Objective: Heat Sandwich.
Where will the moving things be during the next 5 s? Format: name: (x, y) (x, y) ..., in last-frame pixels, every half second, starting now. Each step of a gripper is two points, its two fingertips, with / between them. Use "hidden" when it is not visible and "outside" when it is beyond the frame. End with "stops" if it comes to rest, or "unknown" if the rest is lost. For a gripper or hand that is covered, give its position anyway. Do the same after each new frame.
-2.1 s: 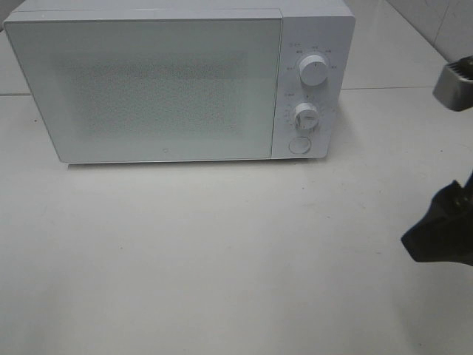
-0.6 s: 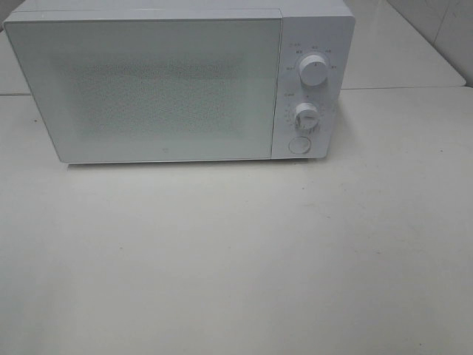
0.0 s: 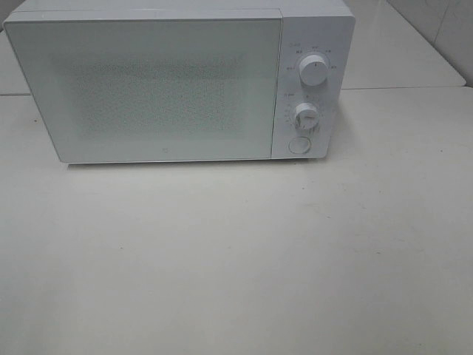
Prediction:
black robot gripper: outside outside outside outside (433, 126)/(438, 126) (397, 138)/(402, 138) (364, 149)/(368, 149) (348, 153)/(352, 154) (332, 157)/(335, 159) (325, 160)/(327, 163) (323, 161)/(324, 165)

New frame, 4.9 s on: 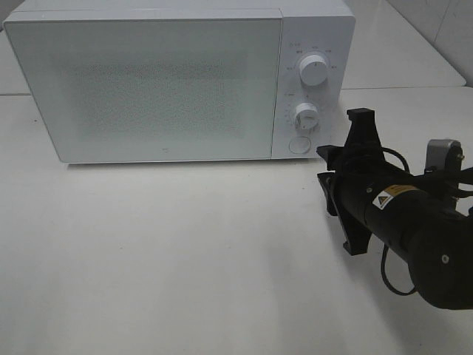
white microwave door: (154, 89) (154, 89) (154, 89) (154, 89) (154, 89) (154, 89) (150, 96) (139, 115) (128, 133) (97, 158) (69, 176)
black robot gripper: (324, 161)/(325, 166) (318, 160)/(319, 164) (312, 156)/(312, 160) (307, 150)/(307, 155) (303, 146)/(303, 150) (301, 143)/(301, 148) stops

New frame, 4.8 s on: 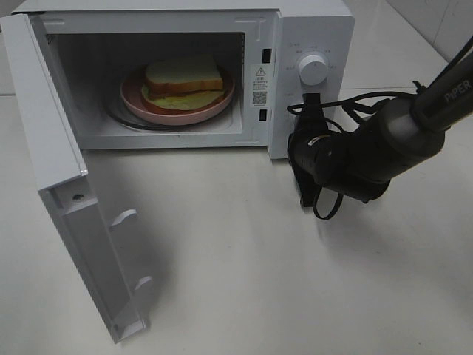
black robot gripper: (298, 142)/(298, 146) (300, 140)/(300, 144) (297, 154)/(299, 158) (282, 176)/(285, 180) (280, 188)/(282, 192) (290, 189)/(294, 194) (299, 189)/(305, 196) (303, 197)/(310, 202) (300, 177)/(313, 213) (279, 155)/(293, 202) (246, 136)/(257, 176)

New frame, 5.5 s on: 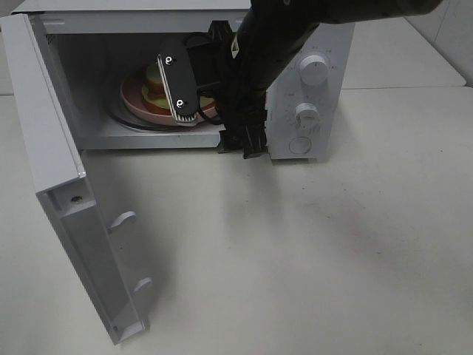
pink plate with sandwich: (177, 93) (177, 93) (177, 93) (177, 93) (181, 94) (181, 96) (178, 100) (176, 101) (177, 102) (179, 109) (201, 122)
black robot gripper: (214, 116)/(221, 149) (191, 111)/(195, 143) (178, 110)/(183, 143) (174, 111)/(177, 144) (179, 116)/(180, 133) (183, 121)/(184, 131) (187, 126)/(189, 135) (191, 128)/(193, 137) (198, 131)/(201, 139) (207, 139)/(210, 148) (233, 153)/(236, 162)

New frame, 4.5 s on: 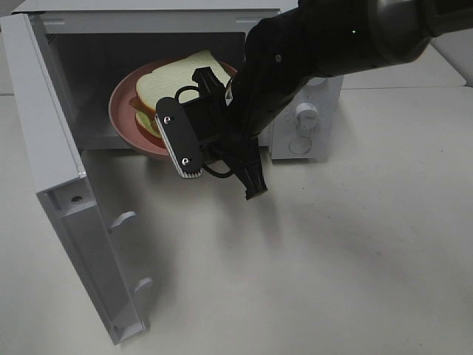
pink plate with sandwich: (179, 109) (201, 122) (224, 135) (256, 151) (294, 165) (344, 169) (401, 163) (452, 177) (472, 173) (472, 169) (472, 178)
black robot gripper: (207, 139)/(210, 148) (233, 153)/(236, 162) (259, 167)/(262, 176) (296, 185)/(299, 195) (340, 202)/(343, 212) (388, 205)/(391, 215) (431, 196)/(432, 206) (456, 207)/(455, 217) (463, 196)/(459, 205) (455, 186)/(450, 194) (458, 189)/(454, 198)

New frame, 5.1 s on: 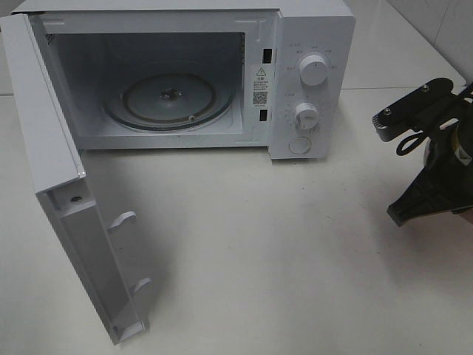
pink plate with sandwich: (472, 180) (472, 203) (472, 213) stops
black robot gripper: (460, 191)/(455, 200) (452, 207)/(448, 216) (439, 218)/(435, 227) (441, 213)/(425, 233) (445, 190)/(421, 220) (449, 164)/(418, 203) (466, 160)/(448, 202) (472, 157)/(470, 196) outside outside outside

